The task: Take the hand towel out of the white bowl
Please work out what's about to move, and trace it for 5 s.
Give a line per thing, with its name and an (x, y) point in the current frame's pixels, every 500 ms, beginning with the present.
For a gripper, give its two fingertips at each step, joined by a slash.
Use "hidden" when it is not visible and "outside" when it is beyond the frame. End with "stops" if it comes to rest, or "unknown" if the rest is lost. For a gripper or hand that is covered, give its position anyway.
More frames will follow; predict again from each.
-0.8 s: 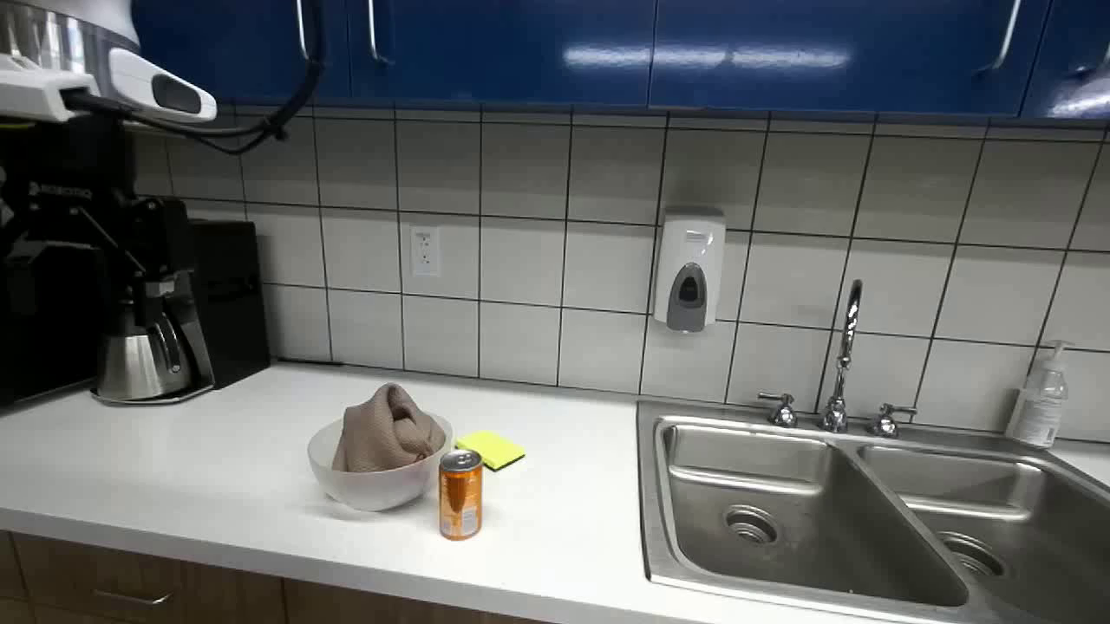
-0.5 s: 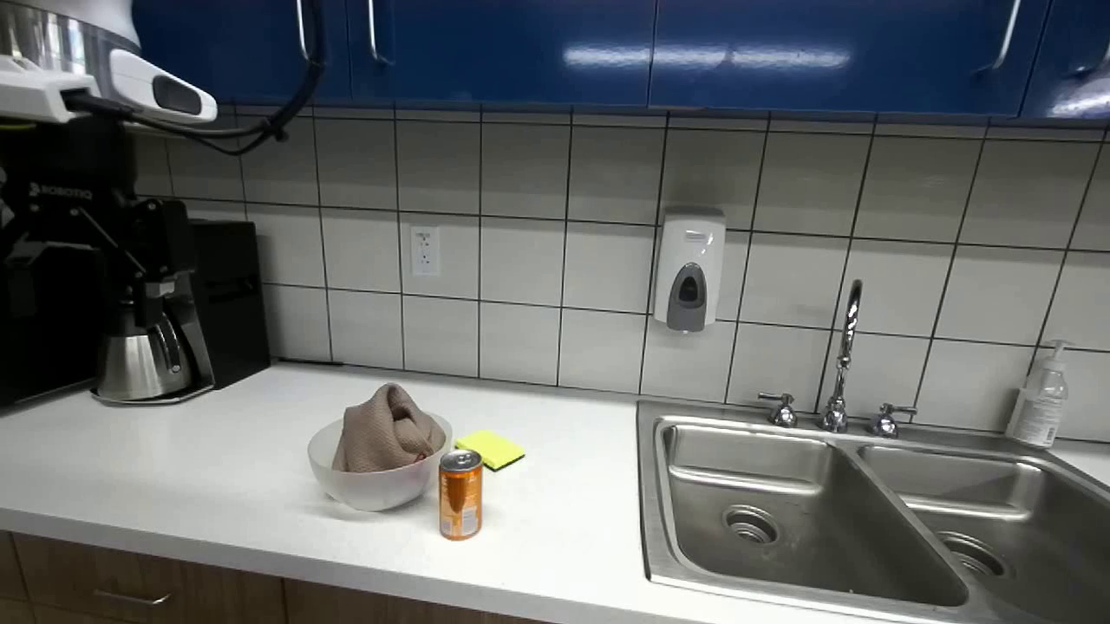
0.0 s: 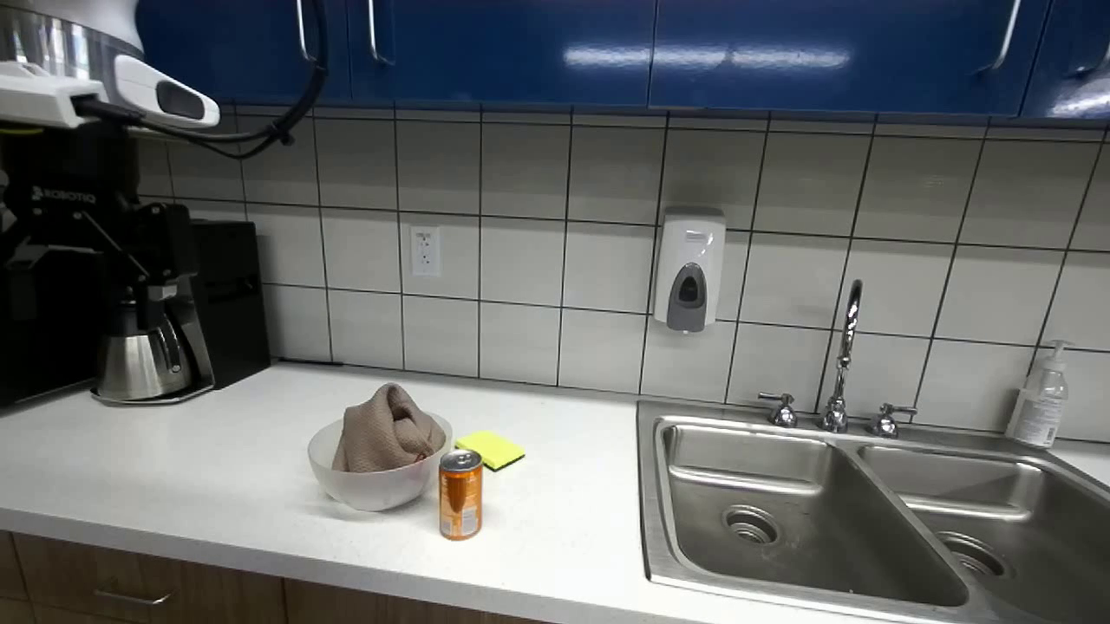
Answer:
gripper: (155, 325)/(32, 318) (217, 347)/(94, 342) (295, 365)/(188, 370) (359, 368)/(276, 383) (396, 386)/(326, 403) (406, 401)/(342, 417) (406, 415)/(344, 430) (406, 429)/(348, 442) (388, 442)/(364, 447) (380, 435)/(379, 436) (380, 403)/(378, 403)

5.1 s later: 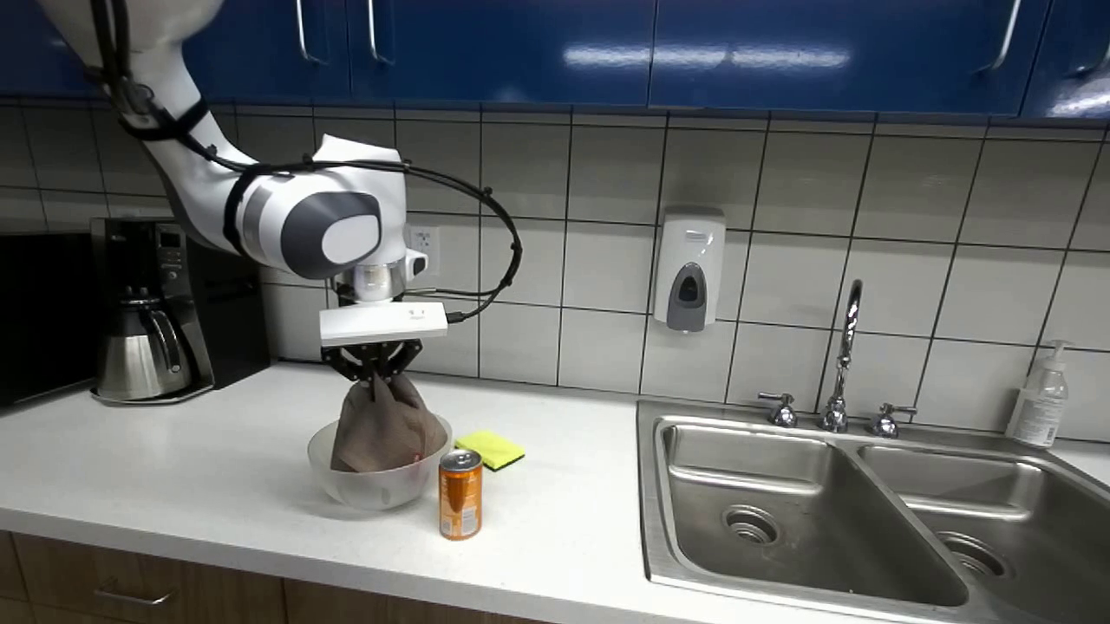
brown hand towel: (383, 432) (377, 400) (369, 363) (333, 346) (281, 351) (233, 379) (228, 420) (232, 436) stops
gripper: (378, 398)/(376, 398) (366, 356)/(365, 357) (366, 304)/(364, 305) (334, 287)/(333, 288) (278, 291)/(276, 291) (231, 319)/(229, 320) (222, 371)/(220, 371) (235, 398)/(227, 402) (252, 386)/(211, 408) (271, 363)/(213, 391) (268, 360)/(197, 377)

